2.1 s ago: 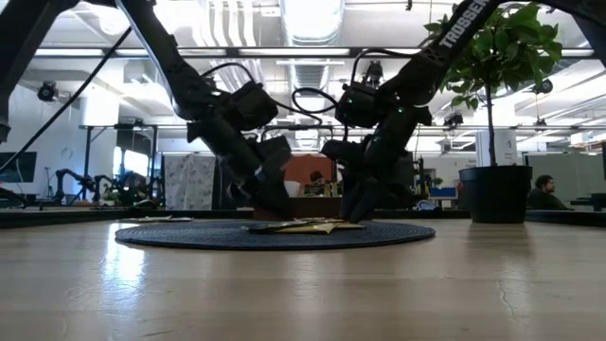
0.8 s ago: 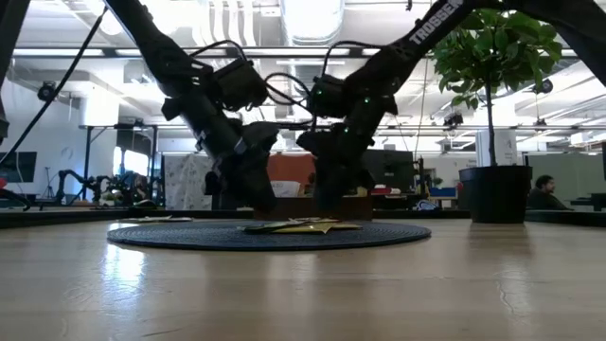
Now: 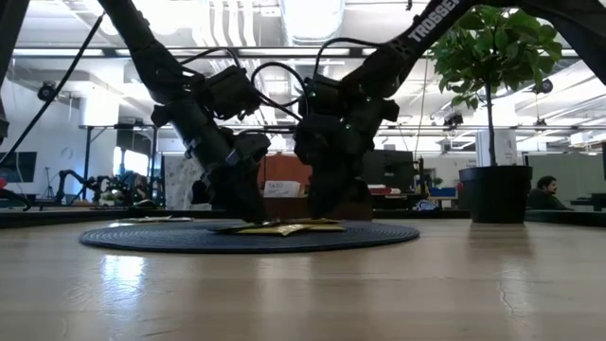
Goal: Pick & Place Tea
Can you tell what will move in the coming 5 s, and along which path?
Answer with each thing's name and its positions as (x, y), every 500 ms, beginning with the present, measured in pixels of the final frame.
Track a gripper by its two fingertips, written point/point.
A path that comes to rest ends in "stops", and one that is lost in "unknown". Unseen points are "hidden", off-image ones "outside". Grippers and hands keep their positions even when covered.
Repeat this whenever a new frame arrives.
orange tea packet: (276, 223) (274, 224) (273, 224) (270, 223) (266, 223) (257, 223) (252, 223) (248, 223) (246, 223) stops
round dark woven placemat: (249, 236) (253, 239) (252, 239) (248, 238) (242, 238) (236, 238) (235, 238) (234, 239) (232, 239) (240, 240) (241, 239)
yellow tea packet: (275, 230) (282, 232) (282, 232) (281, 232) (276, 231) (269, 231) (268, 231) (267, 230) (264, 230) (253, 232) (258, 232)
green tea packet: (241, 227) (243, 229) (243, 229) (242, 229) (239, 228) (232, 228) (231, 228) (229, 227) (227, 227) (220, 225) (226, 225)
robot's left gripper: (256, 223)/(263, 218) (258, 223)/(265, 217) (266, 203)/(273, 195) (255, 207)/(263, 198) (249, 214)/(258, 205) (236, 220)/(247, 212) (216, 200)/(227, 194) (208, 219)/(221, 210) (221, 211)/(232, 202) (243, 226)/(254, 217) (244, 221)/(255, 212)
robot's right gripper: (307, 210)/(312, 216) (300, 202)/(305, 208) (308, 220)/(311, 224) (298, 219)/(303, 223) (308, 209)/(311, 213) (284, 209)/(287, 215) (280, 205)/(283, 209) (274, 226)/(276, 230) (275, 228)/(277, 232) (278, 230)/(280, 234) (279, 231)/(281, 234)

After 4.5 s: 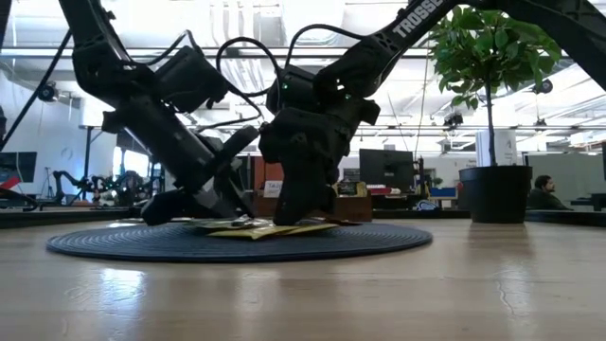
orange tea packet: (241, 223) (244, 220) (247, 217) (249, 216) (250, 217) (250, 219) (251, 220) (252, 221) stops
yellow tea packet: (253, 232) (258, 232) (262, 233) (268, 233) (270, 233) stops
yellow tea packet: (306, 228) (309, 228) (312, 227) (315, 227) (318, 227) (320, 226) stops
green tea packet: (220, 225) (226, 225) (231, 225) (236, 225) (238, 226) (238, 227) stops
robot's left gripper: (243, 226)/(254, 217) (244, 221)/(255, 212) (250, 213)/(260, 203) (248, 214)/(258, 205) (240, 219)/(250, 212) (240, 207)/(249, 199) (224, 214)/(234, 209) (233, 209)/(243, 202) (237, 213)/(246, 207) (250, 213)/(258, 205) (253, 210)/(253, 210)

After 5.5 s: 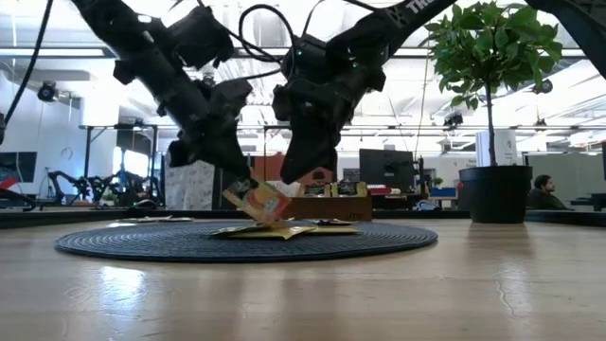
orange tea packet: (258, 201) (263, 191) (268, 181) (274, 171) (282, 164) (289, 158) (290, 160) (286, 150) (277, 124) (268, 109) (259, 99)
robot's left gripper: (248, 174)/(248, 174) (260, 130)/(260, 130) (258, 154)/(258, 154) (272, 146)/(272, 146) (273, 144)/(273, 144) (282, 131)/(282, 131) (276, 132)/(278, 131) (252, 139)/(257, 136) (241, 128)/(246, 120) (241, 120)/(244, 112) (240, 110)/(241, 101)
robot's right gripper: (282, 175)/(284, 181) (276, 146)/(276, 149) (281, 136)/(282, 141) (276, 130)/(277, 139) (280, 137)/(280, 143) (281, 144)/(281, 144) (283, 147)/(283, 147) (286, 144)/(286, 144) (268, 103)/(268, 103) (267, 98)/(267, 98) (260, 89)/(260, 89)

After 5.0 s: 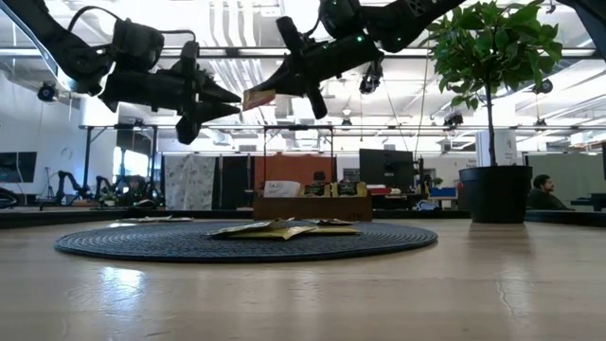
orange tea packet: (259, 99) (255, 95) (248, 86) (250, 92) (253, 112) (287, 118) (295, 116) (297, 112) (301, 134) (304, 156) (307, 169)
robot's left gripper: (240, 110)/(241, 101) (242, 100)/(242, 91) (248, 87)/(247, 79) (247, 91)/(247, 90) (249, 115)/(249, 115) (282, 121)/(282, 121) (290, 119)/(290, 118) (292, 115)/(292, 114) (285, 133)/(288, 127) (259, 135)/(262, 128) (233, 132)/(236, 122)
robot's right gripper: (260, 89)/(260, 89) (256, 85)/(256, 85) (252, 78)/(252, 78) (254, 84)/(256, 89) (264, 95)/(271, 105) (290, 100)/(296, 106) (299, 105)/(304, 110) (300, 106)/(300, 106) (307, 113)/(307, 113) (302, 148)/(302, 148) (308, 154)/(308, 154)

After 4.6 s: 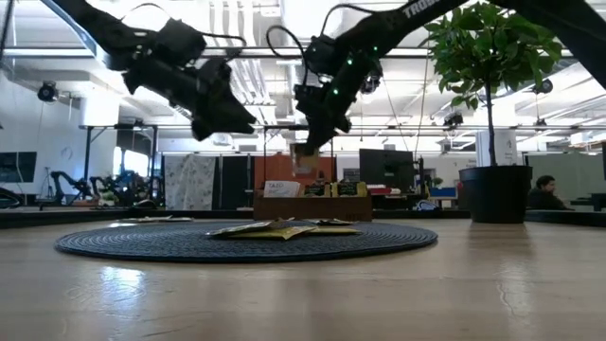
orange tea packet: (305, 160) (308, 172) (311, 182) (313, 190) (304, 170) (294, 144) (290, 134) (289, 133) (299, 150) (308, 167) (318, 184)
robot's left gripper: (253, 131)/(256, 123) (231, 134)/(234, 124) (228, 139)/(231, 129) (227, 141)/(230, 131) (226, 142)/(230, 133) (247, 128)/(252, 121) (270, 141)/(277, 133) (265, 134)/(272, 128) (270, 142)/(278, 135) (259, 155)/(267, 150) (259, 151)/(267, 146)
robot's right gripper: (305, 154)/(305, 154) (310, 161)/(310, 161) (311, 180)/(311, 180) (319, 185)/(319, 185) (319, 176)/(319, 176) (298, 136)/(298, 136) (294, 130)/(294, 130) (297, 130)/(297, 130) (286, 123)/(286, 123) (307, 149)/(307, 149) (319, 184)/(319, 184)

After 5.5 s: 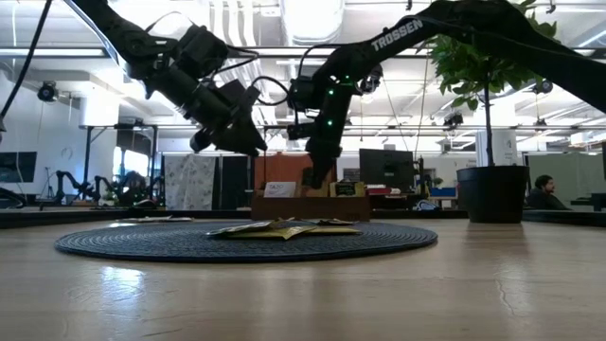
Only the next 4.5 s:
orange tea packet: (315, 184) (314, 195) stops
pale glossy tea packet: (173, 220) (173, 220) (173, 220) (173, 220) (176, 220) (183, 220) (185, 220) (192, 220) (201, 221) (206, 221)
robot's left gripper: (258, 153)/(266, 148) (241, 162)/(250, 159) (187, 186)/(195, 189) (171, 200)/(179, 203) (183, 216)/(191, 218) (197, 222)/(208, 216) (197, 198)/(208, 195) (170, 222)/(182, 221) (195, 216)/(205, 213) (186, 210)/(196, 209)
robot's right gripper: (314, 188)/(314, 188) (311, 186)/(313, 184) (297, 151)/(302, 151) (258, 130)/(265, 135) (246, 126)/(253, 132) (247, 127)/(254, 133) (249, 131)/(255, 136) (248, 141)/(255, 146) (246, 138)/(253, 145) (255, 153)/(262, 159)

